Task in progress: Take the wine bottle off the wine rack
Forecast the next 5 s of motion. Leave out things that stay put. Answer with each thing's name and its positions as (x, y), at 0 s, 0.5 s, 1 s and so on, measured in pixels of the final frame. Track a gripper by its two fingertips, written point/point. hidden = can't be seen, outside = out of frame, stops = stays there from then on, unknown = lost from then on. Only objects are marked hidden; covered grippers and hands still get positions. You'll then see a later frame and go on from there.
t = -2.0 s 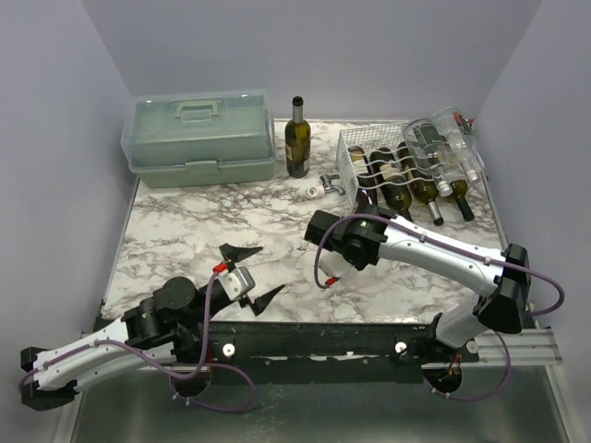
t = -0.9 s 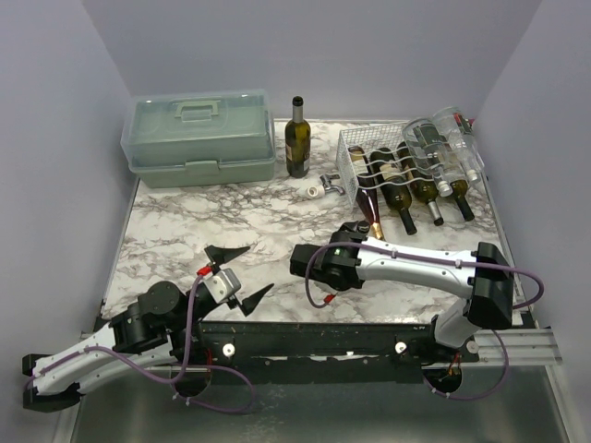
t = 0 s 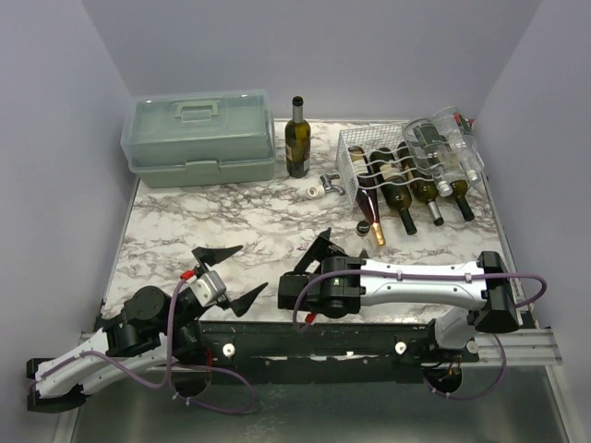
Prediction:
clear bottle with black cap: (354, 256) (354, 256) (354, 256) (354, 256) (354, 256) (354, 256) (354, 256) (354, 256) (354, 256) (341, 247) (326, 237)
robot's left gripper: (243, 248)/(267, 282) (240, 245)/(265, 277) (236, 242)/(264, 271) (254, 244)/(280, 271) (275, 242)/(301, 260) (295, 228)/(323, 234) (324, 225)/(359, 229) (344, 220)/(380, 236) (352, 227)/(374, 241) (361, 229)/(370, 234) (338, 223)/(348, 229)
robot's right gripper: (361, 251)/(329, 230) (344, 269)/(316, 243) (328, 238)/(327, 231) (368, 166)/(369, 165) (398, 184)/(399, 184) (394, 192)/(404, 193) (396, 193)/(409, 190) stops

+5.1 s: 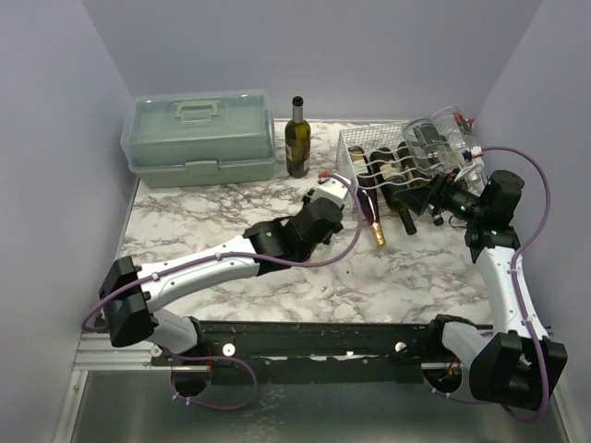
clear bottle with black cap: (322, 234) (275, 208) (272, 191) (275, 179) stops
robot's left gripper: (319, 212)/(330, 217) (265, 182)/(276, 184) (261, 162)/(272, 163) (269, 148)/(279, 150) (263, 141)/(285, 146) (251, 129)/(285, 136) (237, 178)/(270, 190) (228, 182)/(261, 195) stops
robot's right gripper: (396, 193)/(410, 189) (396, 193)/(410, 189) (397, 193)/(410, 190) (396, 195)/(410, 191) (396, 195)/(411, 191) (395, 199)/(409, 193) (399, 193)/(415, 183) (414, 174)/(437, 167) (421, 170)/(448, 165) (425, 162)/(453, 156) (429, 157)/(457, 151)

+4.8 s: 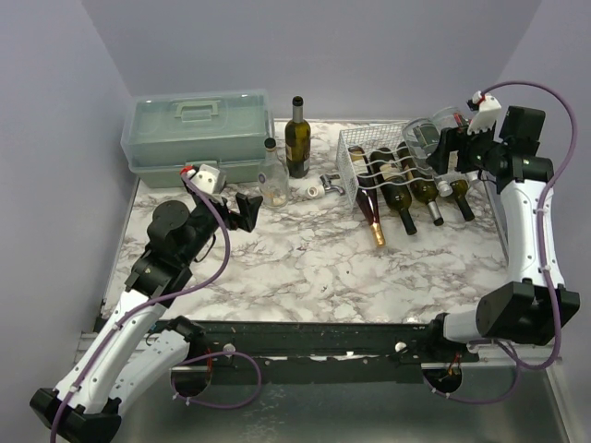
clear bottle with silver cap and dark label: (428, 152) (428, 152) (428, 152) (428, 152) (428, 152) (428, 152) (429, 154) (434, 150) (432, 147) (421, 135) (400, 142)
robot's right gripper: (428, 160)/(456, 154) (426, 169)/(453, 165) (422, 180)/(443, 178) (422, 182)/(441, 180) (422, 183)/(440, 182) (426, 183)/(434, 183) (427, 185)/(436, 185) (431, 181)/(440, 181) (431, 183)/(440, 182) (431, 173)/(440, 170) (408, 173)/(415, 164)

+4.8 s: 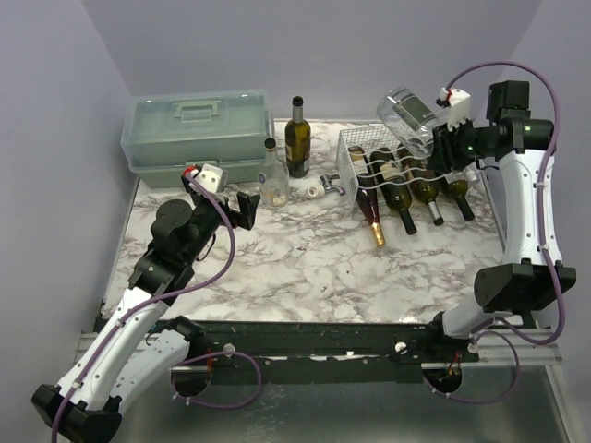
clear bottle with silver cap and dark label: (414, 126) (378, 167) (343, 207) (324, 236) (331, 248) (335, 251) stops
robot's right gripper: (426, 165)/(434, 160) (389, 185)/(392, 174) (365, 205)/(361, 193) (355, 209)/(346, 200) (352, 219)/(342, 213) (357, 223)/(347, 217) (358, 223)/(348, 217) (357, 223)/(347, 217) (358, 227)/(337, 214) (358, 230)/(331, 213) (360, 231)/(333, 212)

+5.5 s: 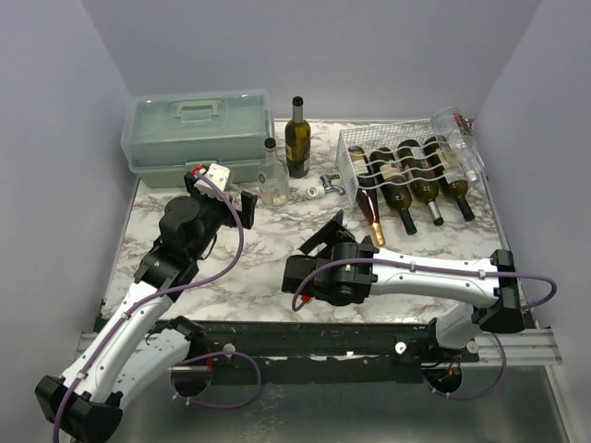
robot's left gripper: (220, 182)/(255, 195) (220, 182)/(255, 195) (220, 182)/(255, 195) (222, 183)/(257, 196) (235, 186)/(267, 203) (255, 207)/(279, 227) (279, 232)/(301, 249) (298, 231)/(329, 246) (323, 227)/(352, 239) (333, 224)/(354, 233) (340, 224)/(352, 229)
robot's right gripper: (365, 235)/(340, 212) (370, 238)/(349, 207) (371, 213)/(371, 172) (385, 184)/(410, 146) (387, 197)/(417, 168) (389, 207)/(418, 190) (379, 209)/(403, 200) (395, 209)/(418, 203) stops

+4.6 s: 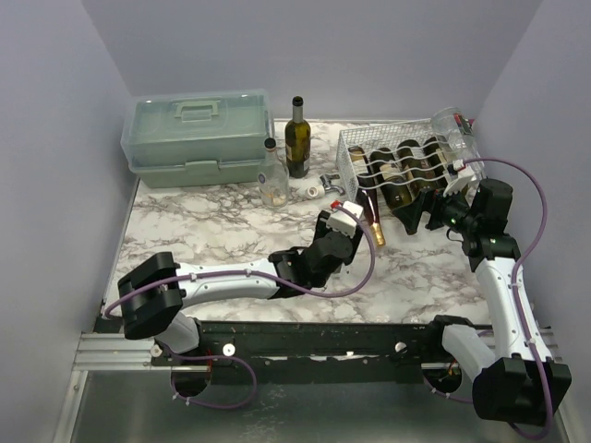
clear bottle with silver cap and dark label: (336, 247) (333, 250) (322, 251) (289, 241) (255, 231) (241, 218) (242, 204) (242, 189) stops
robot's left gripper: (336, 224)/(354, 232) (340, 223)/(352, 228) (327, 225)/(338, 231) (281, 214)/(293, 217) (240, 201)/(252, 201) (222, 189)/(234, 188) (222, 175)/(233, 174) (227, 163)/(238, 162) (226, 161)/(237, 160) (224, 157)/(238, 156) (209, 142)/(239, 137)

